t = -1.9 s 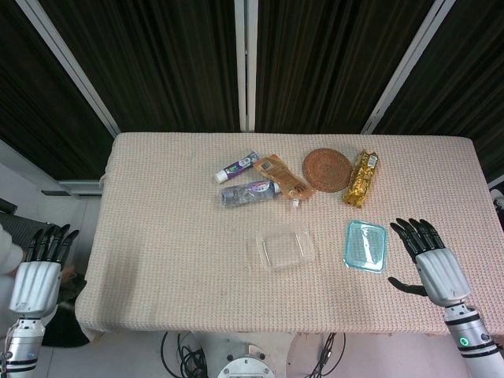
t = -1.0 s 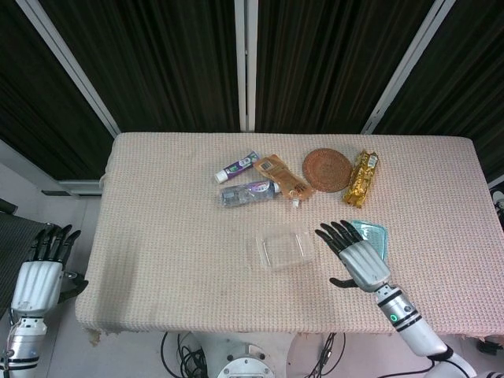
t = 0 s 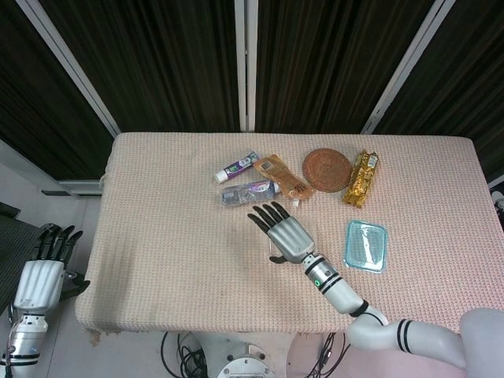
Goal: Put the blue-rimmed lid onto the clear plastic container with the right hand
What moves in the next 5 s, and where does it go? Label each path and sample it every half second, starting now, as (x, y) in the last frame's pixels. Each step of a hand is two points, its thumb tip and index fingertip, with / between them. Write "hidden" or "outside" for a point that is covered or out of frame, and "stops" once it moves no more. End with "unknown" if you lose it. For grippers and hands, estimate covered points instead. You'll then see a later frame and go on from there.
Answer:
blue-rimmed lid: (365, 246) (365, 246) (365, 246) (366, 246) (369, 243) (370, 241) (371, 241) (370, 241) (369, 240) (372, 236) (341, 235)
right robot hand: (269, 258)/(248, 215) (343, 264)/(332, 215) (389, 265)/(386, 216) (383, 265)/(378, 218) (358, 259)/(349, 213) (355, 258)/(345, 212) (371, 261)/(365, 214) (370, 259)/(365, 212) (367, 260)/(363, 213) (369, 257)/(365, 209) (346, 257)/(331, 206)

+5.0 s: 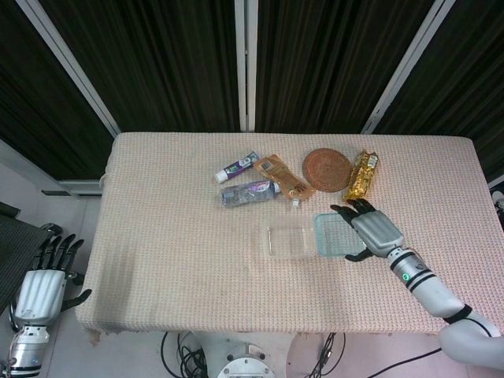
blue-rimmed lid: (341, 235) (295, 239) (292, 239) (290, 238) stops
right robot hand: (346, 257)/(331, 206) (303, 259)/(283, 213) (297, 260)/(281, 212) (293, 258)/(279, 211) (292, 257)/(279, 209) (293, 256)/(281, 208) (294, 257)/(283, 209) (290, 257)/(278, 209) (289, 257)/(277, 210) (292, 259)/(279, 212) (299, 262)/(285, 214)

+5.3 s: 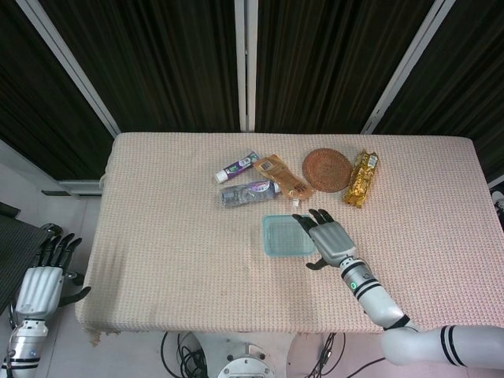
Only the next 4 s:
right robot hand: (306, 265)/(292, 215) (305, 263)/(292, 215) (299, 266)/(283, 218) (284, 267)/(265, 220) (281, 267)/(261, 221) (284, 273)/(261, 227) (289, 288)/(264, 243) (315, 279)/(300, 231) (346, 265)/(343, 212)
human hand: outside outside outside outside (24, 202)/(13, 210) (23, 204)/(21, 200) (33, 193)/(36, 187) (33, 197)/(36, 191) (30, 206)/(34, 200)

